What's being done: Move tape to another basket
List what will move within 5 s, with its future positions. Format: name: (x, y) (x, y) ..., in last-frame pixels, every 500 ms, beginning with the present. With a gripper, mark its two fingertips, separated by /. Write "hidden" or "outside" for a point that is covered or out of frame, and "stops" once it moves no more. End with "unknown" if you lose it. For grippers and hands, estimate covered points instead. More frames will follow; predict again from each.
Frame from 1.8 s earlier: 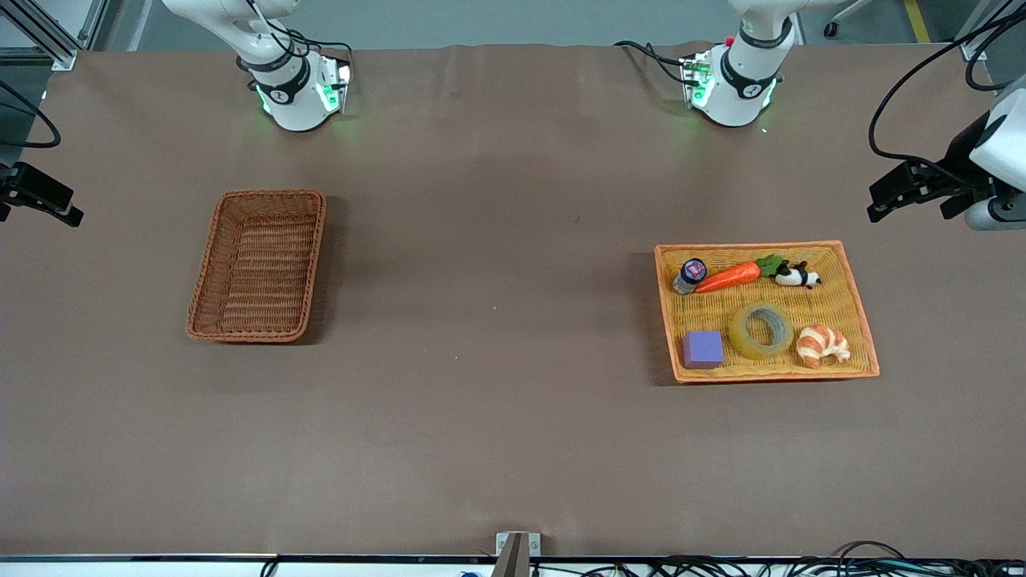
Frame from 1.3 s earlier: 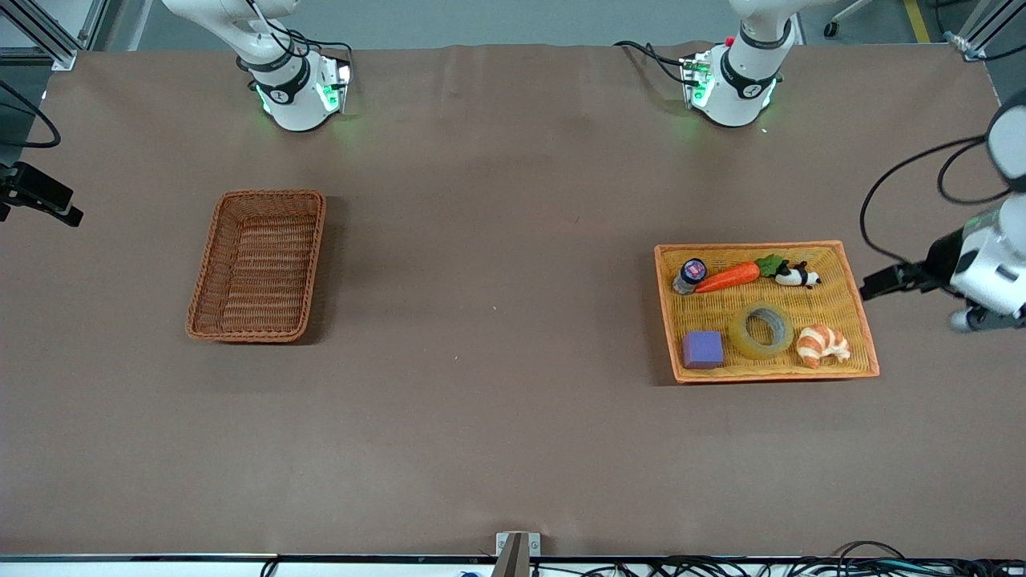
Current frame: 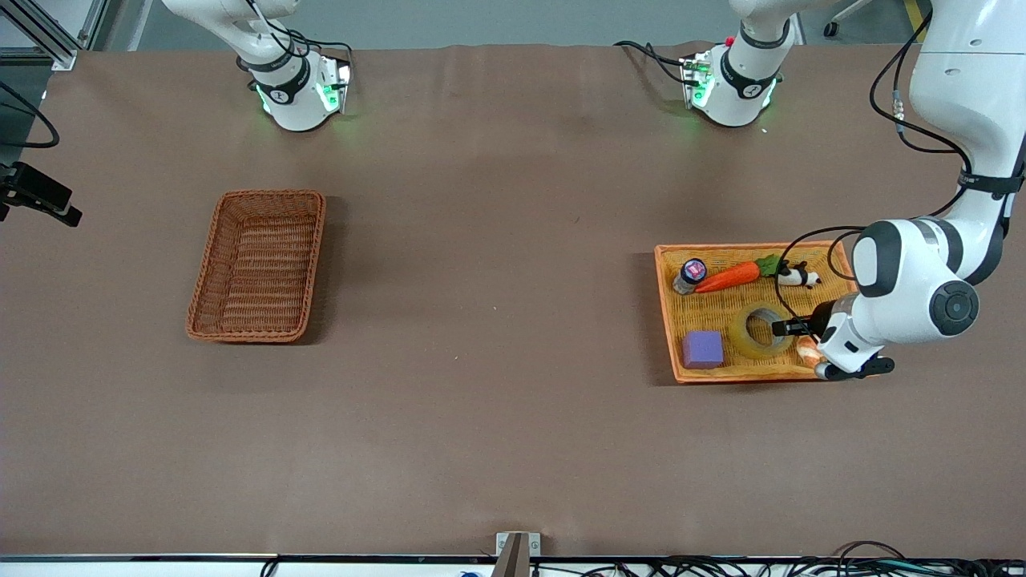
yellowish tape roll: (760, 330) (761, 332) (763, 333) (760, 326) (638, 310) (520, 302) (484, 304) stops
robot's left gripper: (776, 329)/(802, 325) (776, 330)/(801, 326) (785, 332)/(794, 331) (794, 324)/(806, 323) (655, 307)/(666, 306) (532, 298)/(543, 298) (498, 301)/(508, 300) (486, 305)/(508, 303) (574, 330)/(626, 317) (726, 287)/(793, 278) (820, 244)/(889, 242)
robot's right gripper: (7, 215)/(76, 220) (7, 215)/(76, 220) (7, 215)/(75, 220) (7, 215)/(75, 220) (6, 215)/(74, 220) (5, 214)/(74, 220) (5, 214)/(74, 220) (6, 214)/(74, 220) (74, 226)/(142, 223) (273, 273)/(330, 266) (392, 311)/(439, 304)

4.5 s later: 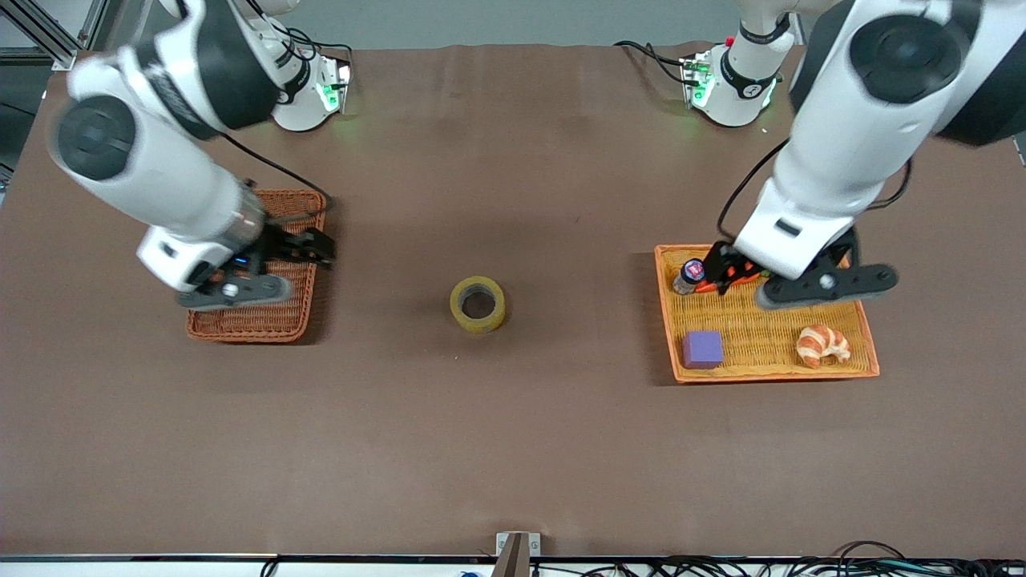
yellowish tape roll: (478, 305) (478, 305) (478, 305) (478, 305) (471, 306) (455, 308) (401, 302) (289, 289) (231, 277) (255, 267) (260, 266)
robot's left gripper: (721, 291)/(787, 282) (818, 244)/(888, 242) (819, 245)/(888, 243) (860, 245)/(929, 240) (872, 210)/(942, 205) (847, 210)/(915, 208) (838, 211)/(905, 210) stops
robot's right gripper: (264, 271)/(322, 264) (388, 310)/(436, 303) (425, 317)/(468, 309) (436, 320)/(477, 311) (435, 322)/(468, 316) (447, 320)/(456, 319) (373, 305)/(385, 304) (200, 293)/(212, 291) (208, 289)/(218, 285) (230, 277)/(239, 274) (226, 278)/(250, 270)

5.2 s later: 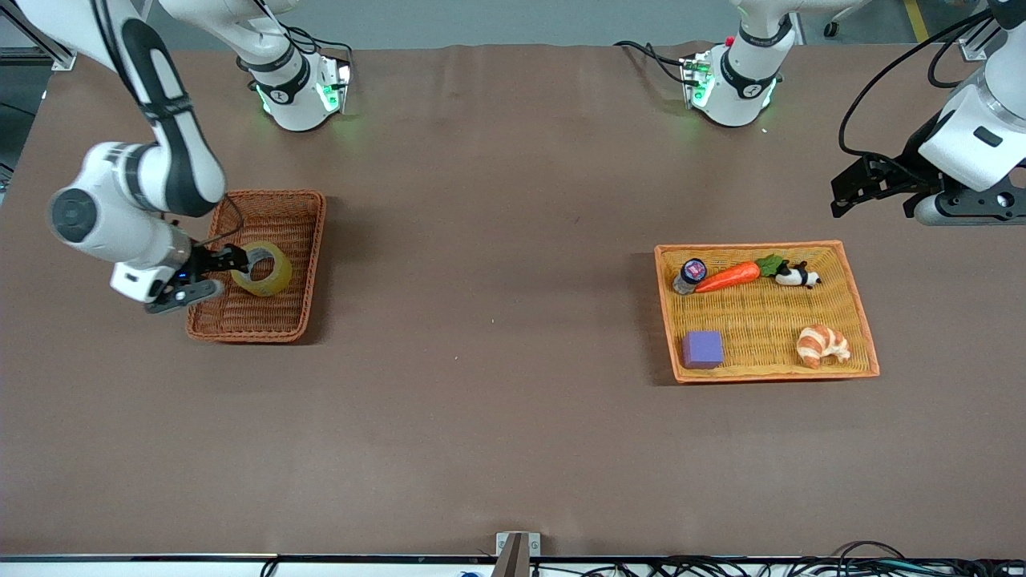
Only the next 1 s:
robot's right gripper: (206, 281)/(241, 269) (100, 293)/(155, 289) outside/(43, 261)

